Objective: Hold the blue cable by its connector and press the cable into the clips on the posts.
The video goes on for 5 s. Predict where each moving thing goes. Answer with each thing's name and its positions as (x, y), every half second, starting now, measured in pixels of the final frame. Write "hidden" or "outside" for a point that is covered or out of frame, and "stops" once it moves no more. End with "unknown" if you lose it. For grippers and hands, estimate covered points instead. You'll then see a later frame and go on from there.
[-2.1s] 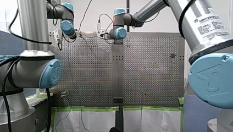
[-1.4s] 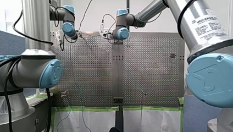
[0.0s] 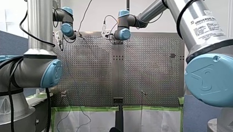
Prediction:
blue cable: (74, 78) (74, 78) (74, 78) (74, 78) (76, 78) (77, 78) (77, 78) (77, 78) (77, 78) (78, 78) (80, 77)
robot's left gripper: (73, 37) (73, 37) (73, 36) (74, 38) (74, 39) (73, 38) (74, 40) (72, 42) (75, 41) (74, 41) (76, 34)
robot's right gripper: (107, 36) (105, 36) (106, 35) (110, 35) (113, 36) (116, 37) (113, 37) stops

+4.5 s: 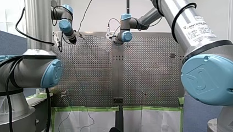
robot's left gripper: (74, 41) (76, 34) (79, 32) (79, 34) (79, 34) (82, 33) (85, 35) (86, 37) (86, 36) (86, 36) (88, 38)
robot's right gripper: (112, 37) (112, 38) (112, 38) (112, 38) (112, 38) (112, 38) (112, 39) (112, 39) (112, 38) (112, 39) (114, 43)

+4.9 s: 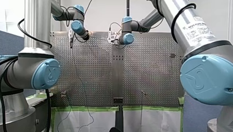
blue cable: (80, 78) (76, 80) (75, 82) (77, 82) stops
robot's left gripper: (87, 37) (90, 44) (96, 54) stops

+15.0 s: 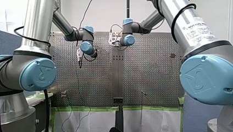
robot's right gripper: (115, 44) (116, 45) (118, 48) (118, 50) stops

